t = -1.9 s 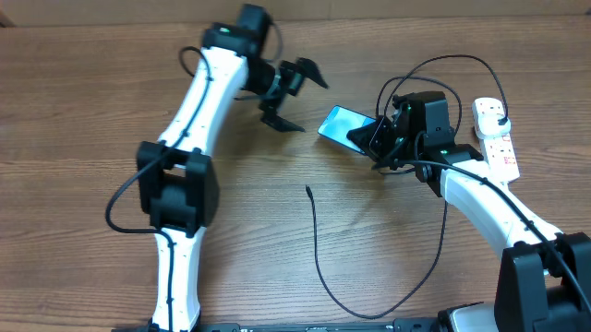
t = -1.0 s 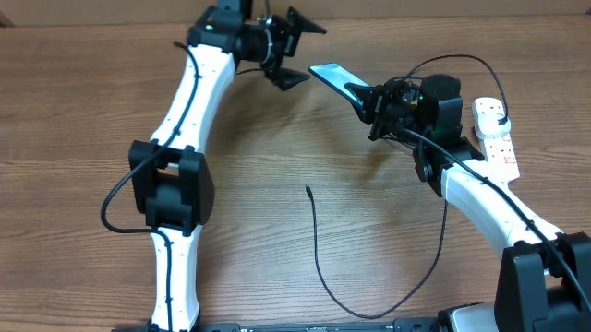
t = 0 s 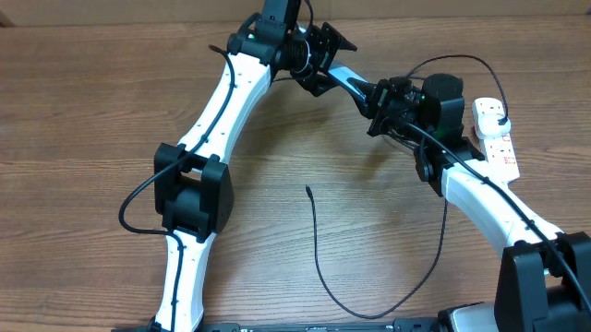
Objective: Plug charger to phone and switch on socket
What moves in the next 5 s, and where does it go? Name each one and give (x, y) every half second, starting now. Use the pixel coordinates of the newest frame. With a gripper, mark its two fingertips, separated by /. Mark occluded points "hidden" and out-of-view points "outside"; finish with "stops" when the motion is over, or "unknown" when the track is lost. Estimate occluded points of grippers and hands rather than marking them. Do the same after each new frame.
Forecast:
blue-screen smartphone: (344, 80) (346, 80) (347, 79) (347, 79) (348, 79) (348, 79) (339, 78) (281, 70) (263, 82) (250, 83) (231, 79)
robot's left gripper: (338, 80)/(354, 48) (342, 74)/(350, 58) (348, 75)/(355, 62) (348, 74)/(354, 64) (350, 71)/(352, 67) (350, 71)/(350, 70) (345, 71)/(346, 70) (272, 54)/(273, 54) (273, 64)/(273, 64) (258, 61)/(259, 60) (238, 57)/(238, 57)
robot's right gripper: (348, 86)/(348, 86) (348, 85)/(348, 85) (350, 84)/(350, 84) (350, 84)/(350, 85) (351, 84)/(351, 84) (351, 82)/(350, 86) (356, 62)/(340, 107) (341, 97)/(345, 137) (335, 160)/(360, 180) (303, 172)/(346, 168) (298, 190)/(340, 181)

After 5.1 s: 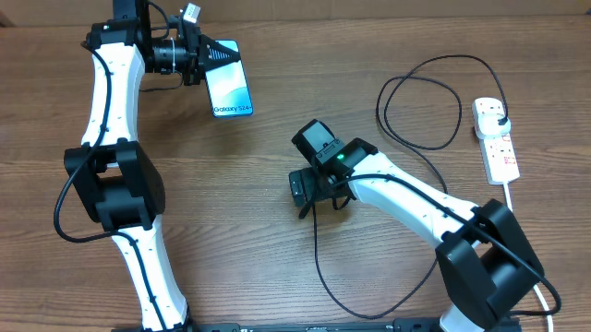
robot's right gripper: (300, 193)/(341, 185) (301, 197)/(342, 188) (305, 201)/(337, 193) (307, 206)/(338, 197) (306, 206)/(337, 196) (300, 198)/(329, 189) (300, 199)/(328, 190) (306, 199)/(325, 193) (310, 199)/(325, 194) (313, 202)/(322, 198) (313, 201)/(320, 198)

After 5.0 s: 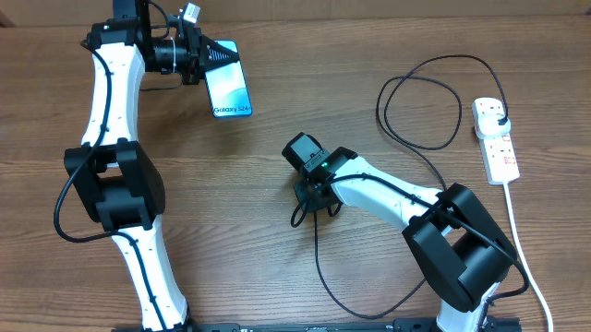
blue-screen smartphone: (226, 78) (226, 78) (226, 77) (226, 77) (227, 70) (227, 46) (229, 26) (236, 24) (243, 22) stops
black charger cable plug: hidden hidden hidden hidden (274, 137) (265, 109) (257, 91) (256, 81) (254, 70) stops
robot's left gripper: (237, 58)/(237, 58) (237, 58)/(237, 58) (237, 57)/(237, 57) (238, 54)/(238, 54) (238, 47)/(239, 47) (236, 20)/(236, 19) outside outside stops
robot's right gripper: (313, 201)/(320, 198) (314, 201)/(317, 200) (315, 200)/(316, 200) (305, 180)/(305, 180) (278, 145)/(278, 145) (268, 121)/(268, 121) (260, 101)/(260, 101) (258, 91)/(258, 91) (257, 83)/(257, 83) stops

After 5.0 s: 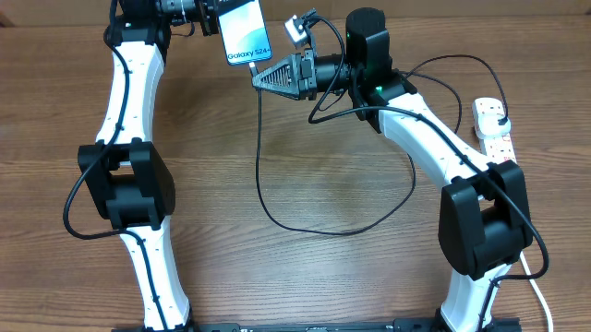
blue-screen smartphone: (243, 23) (243, 23) (244, 21) (244, 19) (256, 29) (252, 30) (249, 31) (257, 44) (282, 74) (297, 113) (299, 129)
black charger cable plug: (254, 70) (254, 69) (253, 65) (253, 64) (261, 75) (258, 76) (255, 77) (262, 90) (286, 121) (300, 153) (304, 166)
robot's left gripper: outside outside outside outside (269, 1)/(269, 1) outside outside (275, 14)/(275, 14) (291, 54)/(291, 53) (312, 96)/(313, 96) (306, 113)/(307, 113)
robot's right gripper: (257, 83)/(257, 83) (256, 80)/(256, 80) (255, 74)/(255, 74) (255, 73)/(255, 73) (251, 58)/(260, 74) (267, 55)/(274, 68) (308, 88)/(328, 110) (349, 129)/(386, 143) stops

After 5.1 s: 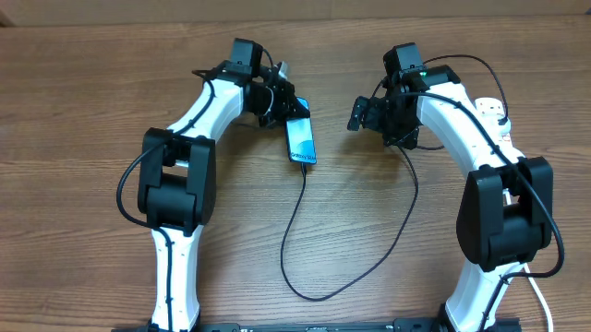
blue-screen smartphone: (299, 131) (305, 135) (309, 140) (312, 141) (312, 141) (311, 142) (308, 141) stops
black charger cable plug: (304, 168) (308, 172) (314, 175) (317, 176) (316, 177) (315, 178) (313, 176) stops
robot's left gripper: (308, 115)/(308, 114) (313, 119)/(313, 119) (315, 126)/(315, 126) (320, 126)/(320, 126) (319, 127)/(320, 126) (314, 128)/(315, 127) (311, 124)/(311, 124) (309, 123)/(310, 122) (305, 123)/(312, 119) stops

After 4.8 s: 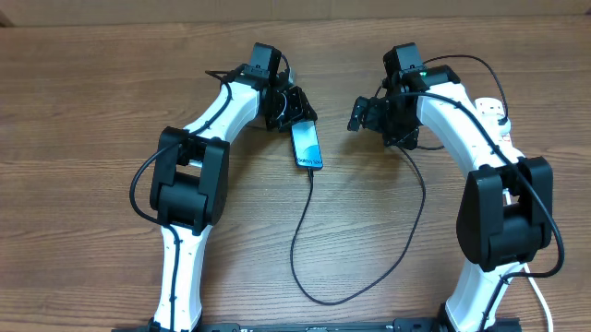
robot's left gripper: (303, 123)/(314, 117) (297, 125)/(311, 118) (285, 129)/(301, 121) (280, 133)/(294, 127) (241, 105)/(288, 101) stops
robot's right gripper: (351, 128)/(390, 142) (351, 128)/(390, 142) (351, 128)/(390, 142) (351, 128)/(390, 142) (351, 128)/(390, 141) (352, 131)/(391, 145) (415, 61)/(457, 81) (574, 42)/outside (544, 78)/(577, 102) (511, 98)/(536, 121) (486, 106)/(511, 127)

